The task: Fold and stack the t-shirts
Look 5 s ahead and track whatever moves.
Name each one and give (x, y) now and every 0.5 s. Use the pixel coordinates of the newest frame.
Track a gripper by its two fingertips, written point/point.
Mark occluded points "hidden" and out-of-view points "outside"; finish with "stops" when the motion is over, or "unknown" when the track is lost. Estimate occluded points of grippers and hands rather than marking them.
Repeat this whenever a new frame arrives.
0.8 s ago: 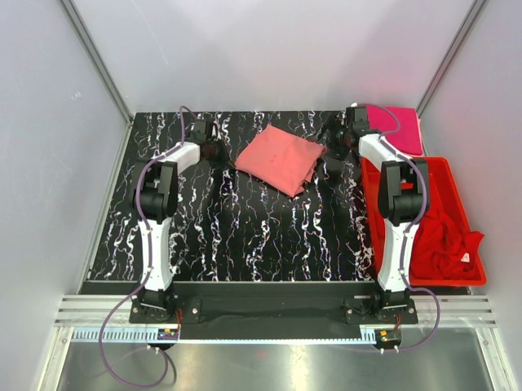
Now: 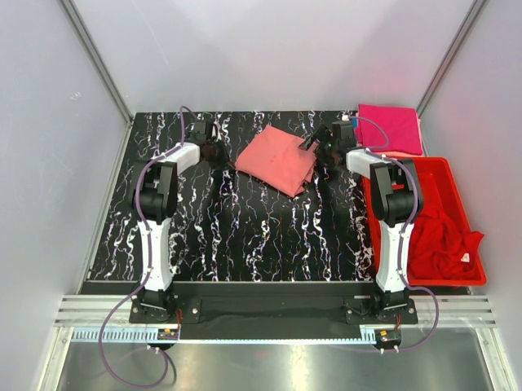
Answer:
folded salmon t-shirt: (280, 159) (279, 160) (278, 162) (277, 163) (293, 156) (322, 142) (365, 121) (384, 120) (386, 123) (387, 106) (392, 113)
robot's left gripper: (234, 168)/(234, 168) (234, 170)/(234, 170) (234, 171)/(234, 171) (231, 179)/(235, 177) (215, 175)/(228, 170) (220, 183)/(233, 179) (221, 180)/(234, 176) (222, 180)/(235, 176) (223, 181)/(236, 177) stops
robot's right gripper: (301, 148)/(316, 161) (300, 150)/(316, 162) (298, 151)/(312, 162) (306, 161)/(306, 161) (314, 140)/(314, 140) (333, 125)/(333, 125) (373, 97)/(373, 97) (394, 106)/(394, 106) (397, 109)/(397, 109) (399, 82)/(399, 82) (399, 91)/(399, 91)

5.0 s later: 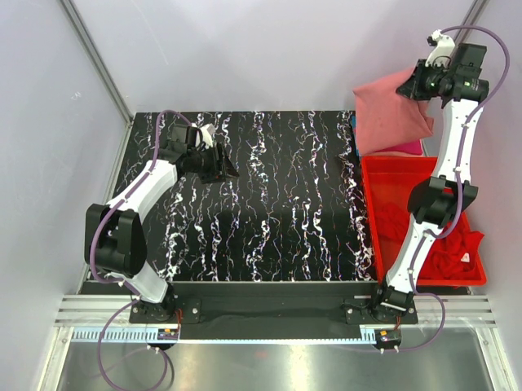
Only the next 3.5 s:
folded salmon t-shirt: (391, 112) (392, 116) (394, 124) (395, 129) stops
robot's left gripper: (226, 180)/(238, 176) (226, 180)/(239, 176) (227, 180)/(240, 176) (231, 180)/(243, 176) (234, 181)/(247, 177) (227, 155)/(245, 159) (208, 168)/(227, 177) (207, 180)/(225, 192)
robot's right gripper: (399, 90)/(399, 90) (401, 94)/(401, 94) (406, 102)/(406, 102) (410, 96)/(433, 97) (421, 93)/(425, 94) (349, 107)/(372, 117) (361, 163)/(382, 170) (362, 179)/(383, 188)

